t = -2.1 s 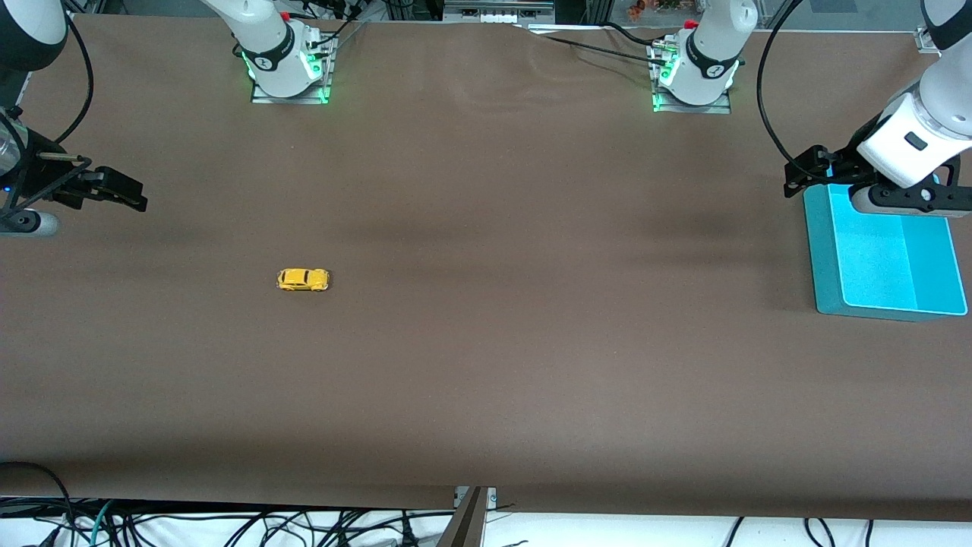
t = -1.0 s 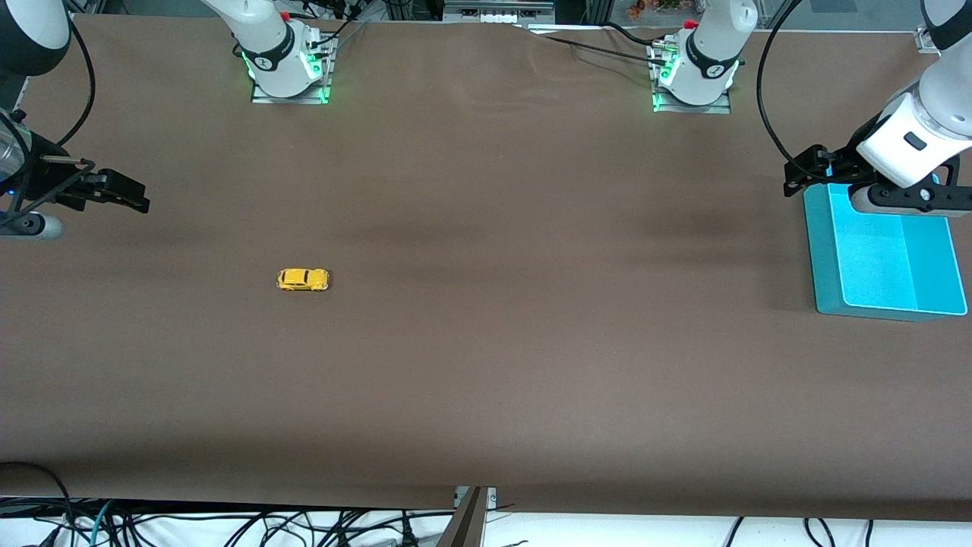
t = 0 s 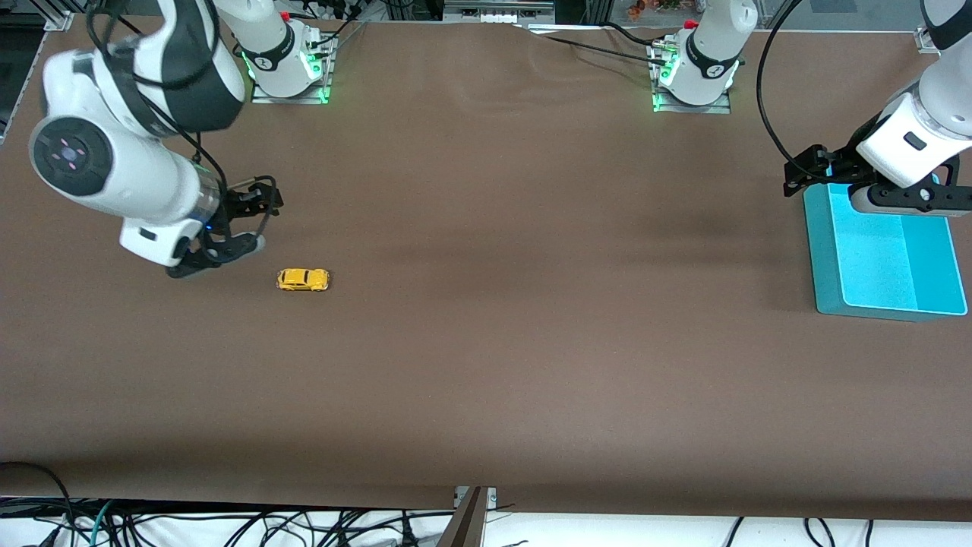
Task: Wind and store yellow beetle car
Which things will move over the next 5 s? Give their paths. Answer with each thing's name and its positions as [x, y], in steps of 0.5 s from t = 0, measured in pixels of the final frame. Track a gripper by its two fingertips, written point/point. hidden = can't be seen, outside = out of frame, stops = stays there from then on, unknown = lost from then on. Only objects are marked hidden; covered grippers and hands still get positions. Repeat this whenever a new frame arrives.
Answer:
yellow beetle toy car: [304, 280] [304, 280] [304, 280] [304, 280] [303, 281] [302, 284] [298, 286] [262, 289] [230, 291] [244, 291] [341, 288]
robot's right gripper: [223, 229]/[272, 210] [250, 269]/[281, 232] [273, 289]/[290, 249] [287, 296]/[297, 258] [294, 300]/[301, 267] [298, 294]/[300, 278] [298, 294]/[300, 278] [256, 298]/[258, 282] [214, 300]/[217, 284] [217, 303]/[220, 282] [208, 318]/[213, 280]

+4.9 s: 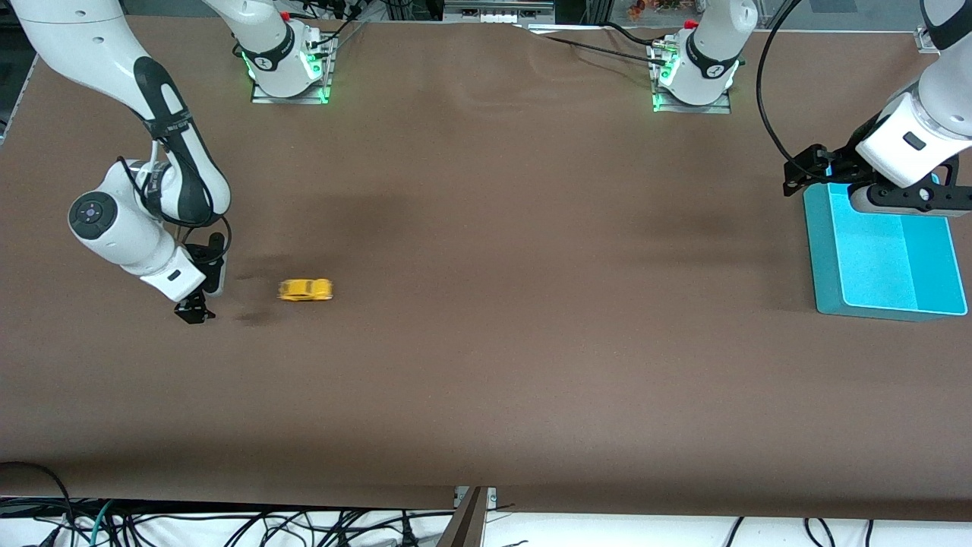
yellow beetle toy car: [305, 289] [488, 284] [635, 280] [735, 275] [765, 273] stops
robot's left gripper: [788, 190]/[847, 193] [788, 190]/[847, 193] [788, 190]/[847, 193] [787, 190]/[846, 193] [769, 198]/[824, 202] [796, 200]/[843, 228] [789, 216]/[819, 254] [766, 239]/[786, 276] [757, 255]/[772, 291] [759, 264]/[767, 287] [762, 268]/[767, 287]
robot's right gripper: [210, 316]/[215, 279] [199, 319]/[207, 280] [179, 317]/[201, 275] [163, 285]/[202, 249] [160, 239]/[211, 222] [136, 205]/[192, 192] [91, 206]/[150, 197] [44, 197]/[106, 194] [43, 194]/[106, 195] [54, 198]/[116, 200] [57, 200]/[118, 202]

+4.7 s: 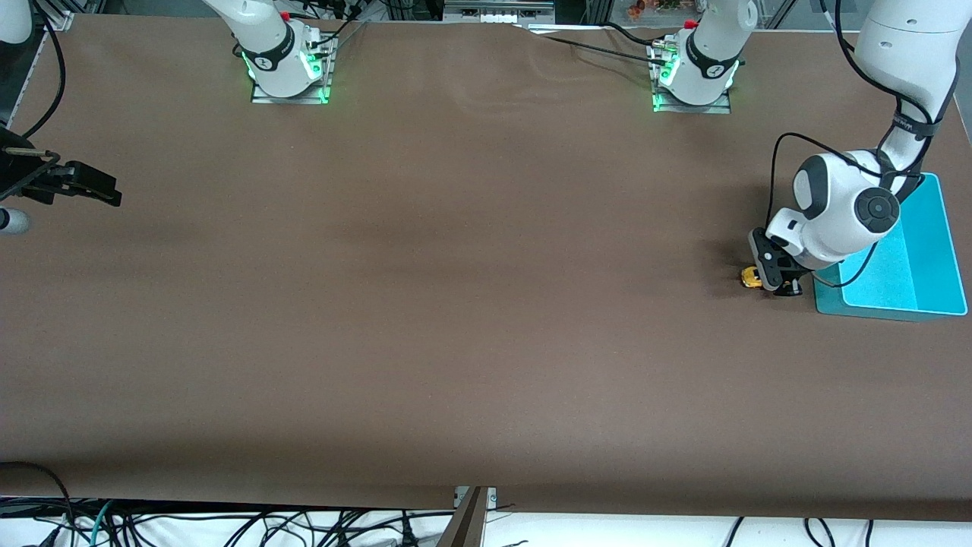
yellow beetle toy car: [765, 277] [778, 269] [842, 254] [894, 248] [876, 248] [863, 234] [859, 225] [858, 225] [858, 225] hidden hidden
robot's left gripper: [761, 268]/[767, 287] [772, 261]/[777, 282] [839, 244]/[841, 268] [898, 237]/[900, 259] [870, 243]/[872, 263] [861, 223]/[863, 243] [855, 215]/[857, 239] [896, 209]/[899, 250] [915, 219]/[926, 268] [831, 243]/[859, 289] [813, 244]/[862, 282]

